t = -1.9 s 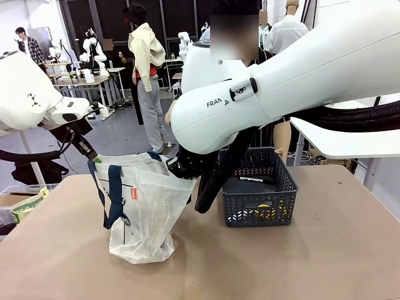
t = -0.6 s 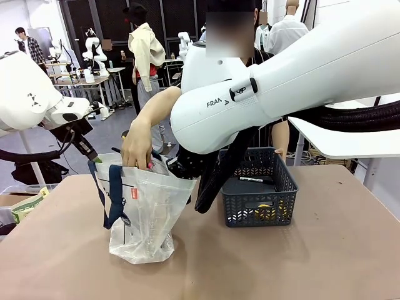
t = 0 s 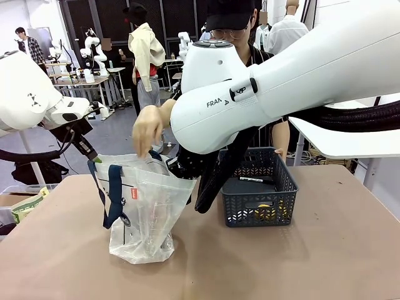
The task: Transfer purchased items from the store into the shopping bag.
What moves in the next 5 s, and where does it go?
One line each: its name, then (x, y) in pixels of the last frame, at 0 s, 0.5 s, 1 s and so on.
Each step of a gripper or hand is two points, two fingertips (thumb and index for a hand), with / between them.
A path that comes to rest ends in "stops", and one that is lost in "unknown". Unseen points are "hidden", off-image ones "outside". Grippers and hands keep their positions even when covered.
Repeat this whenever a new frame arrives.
yellow utility knife: (270, 212) (270, 212) (270, 212) (272, 212) (278, 211) (281, 210) stops
small white tube: (241, 215) (242, 212) (244, 209) (260, 204) (260, 205) (252, 205) (249, 201) (254, 182) hidden (145, 134) hidden
thin dark pencil: hidden hidden hidden hidden hidden hidden hidden (248, 193) hidden (144, 150) hidden
hand on the left: (157, 142)/(145, 156) (201, 174)/(197, 183) (244, 206)/(250, 211) (264, 203)/(261, 211) (265, 204)/(264, 212) (255, 207)/(259, 213) (254, 204)/(256, 210) (259, 186)/(256, 194) outside (150, 145)/(146, 154) (152, 149)/(144, 160)

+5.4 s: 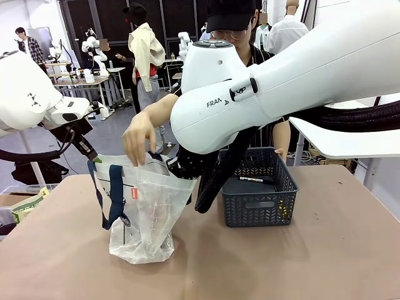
dark grey plastic basket: (257, 188) (257, 188) (257, 188) (257, 188) (257, 188) (257, 188) (257, 188) (257, 188) (257, 188) (256, 187) (249, 175)
white marker with black cap: (256, 180) (256, 180) (256, 180) (255, 180) (253, 177) hidden (146, 152) hidden hidden hidden hidden
yellow utility knife: (282, 210) (282, 210) (277, 206) (253, 183) (244, 172) hidden (129, 138) hidden hidden hidden hidden
hand on the left: (153, 152)/(143, 164) (220, 175)/(220, 182) (271, 191)/(279, 195) (261, 183)/(262, 187) (257, 174)/(254, 180) outside (146, 150)/(139, 157) (153, 156)/(143, 164) outside (220, 173)/(221, 190) (215, 161)/(217, 175)
hand on the right: (275, 151)/(283, 163) (275, 151)/(283, 163) (275, 151)/(283, 163) (275, 151)/(283, 163) (275, 151)/(283, 163) (275, 151)/(283, 163) (275, 151)/(283, 163) (275, 151)/(283, 163) (275, 151)/(283, 163) (273, 148)/(281, 160) (268, 136)/(275, 151)
robot's left gripper: (104, 163)/(103, 162) (104, 163)/(103, 162) (104, 163)/(103, 162) (104, 163)/(103, 162) (104, 163)/(103, 162) (104, 163)/(103, 162) (104, 163)/(103, 162) (104, 163)/(103, 162) (104, 163)/(104, 162) (115, 164)/(115, 164) (119, 164)/(119, 164)
robot's right gripper: (190, 187)/(190, 187) (190, 187)/(190, 187) (190, 187)/(190, 187) (190, 187)/(190, 187) (190, 187)/(190, 187) (190, 187)/(190, 187) (190, 187)/(190, 187) (190, 187)/(190, 187) (190, 186)/(190, 187) (179, 183)/(178, 183) (167, 183)/(166, 184)

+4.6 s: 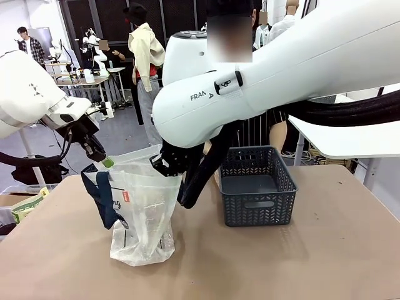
translucent shopping bag with blue handles: (139, 205) (136, 206) (136, 206) (135, 203) (134, 201) (133, 200) stops
dark grey plastic basket: (256, 187) (248, 172) (238, 150) (230, 152) (238, 150) (266, 139) (288, 128) (309, 116) (338, 112) (352, 117) (354, 118)
hand on the left: (220, 173)/(221, 190) (214, 157)/(216, 172) (208, 142)/(208, 156) (198, 129)/(202, 150) (204, 124)/(209, 143) (230, 118)/(237, 138) (246, 114)/(261, 132) (274, 111)/(292, 118) (305, 111)/(324, 116) (330, 115)/(343, 124) (336, 118)/(347, 126)
hand on the right: (273, 148)/(280, 159) (267, 134)/(274, 149) (258, 122)/(267, 134) outside (249, 114)/(260, 124) outside outside outside outside outside outside
robot's left gripper: (116, 164)/(116, 164) (121, 164)/(121, 164) (140, 156)/(140, 156) (144, 148)/(144, 148) (147, 149)/(147, 149) (148, 144)/(149, 144) (147, 142)/(149, 145) (143, 140)/(147, 145) (145, 146)/(148, 150) (152, 154)/(150, 156) (154, 156)/(153, 157)
robot's right gripper: (176, 183)/(176, 183) (165, 184)/(165, 184) (154, 183)/(154, 183) (140, 184)/(139, 184) (130, 183)/(130, 184) (124, 185)/(124, 186) (123, 184)/(122, 185) stops

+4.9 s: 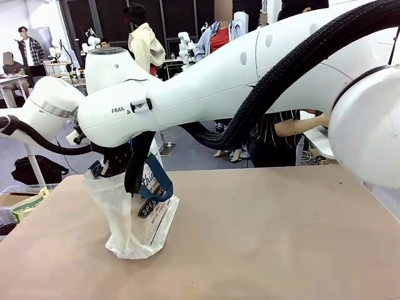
translucent shopping bag with blue handles: (134, 197) (135, 197) (134, 197) (133, 197) (132, 198) (129, 198) (123, 196) (111, 193) (64, 189) (23, 193) (12, 196)
hand on the right: outside outside (317, 105)/(322, 115) (318, 103)/(323, 114) (318, 104)/(323, 114) outside outside outside outside (316, 91)/(321, 88) (317, 100)/(323, 97)
robot's left gripper: (155, 156)/(153, 157) (153, 158)/(153, 158) (154, 158)/(153, 158) (152, 158)/(152, 158) (151, 158)/(151, 158) (146, 159)/(146, 159) (143, 161)/(143, 161) (126, 156)/(125, 156) (84, 145)/(83, 145) (30, 148)/(30, 148) (28, 146)/(24, 146)
robot's right gripper: (120, 184)/(120, 184) (119, 183)/(119, 183) (126, 174)/(120, 180) (165, 142)/(145, 155) (254, 134)/(225, 141) (342, 170)/(307, 167) (356, 180)/(319, 173) stops

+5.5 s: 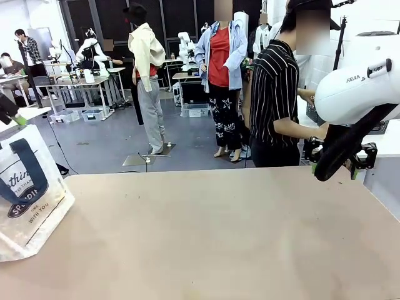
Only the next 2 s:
hand on the right: (313, 104)/(320, 100) (310, 121)/(315, 118) (309, 125)/(314, 122) stops
robot's left gripper: (30, 122)/(16, 121) (58, 106)/(40, 99) (109, 144)/(95, 134) (122, 163)/(108, 156) (125, 165)/(111, 159)

